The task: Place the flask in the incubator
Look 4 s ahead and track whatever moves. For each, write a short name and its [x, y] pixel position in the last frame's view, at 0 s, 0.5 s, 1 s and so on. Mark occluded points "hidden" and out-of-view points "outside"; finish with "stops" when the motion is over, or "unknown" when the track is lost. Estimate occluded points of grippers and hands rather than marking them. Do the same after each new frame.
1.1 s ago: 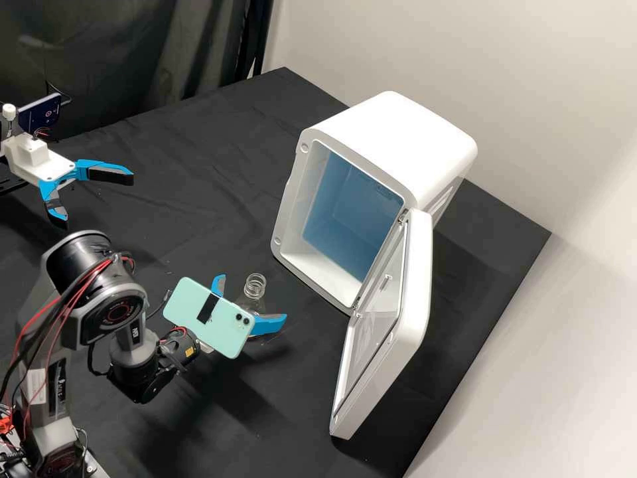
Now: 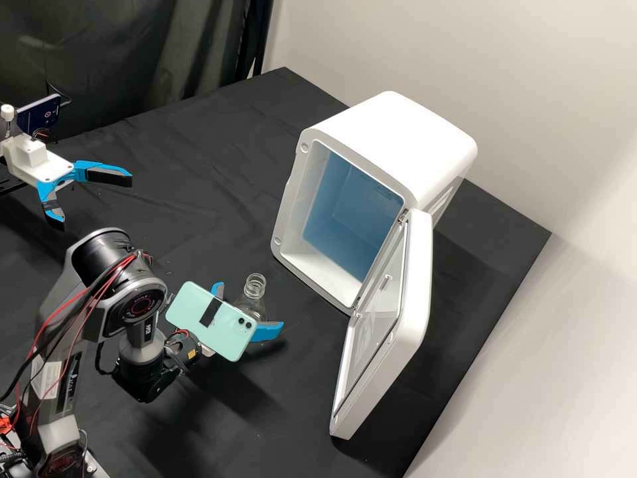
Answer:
robot's right gripper: [248, 312] [253, 315] [255, 309] [255, 309] [254, 307] [252, 308] [276, 315] stops

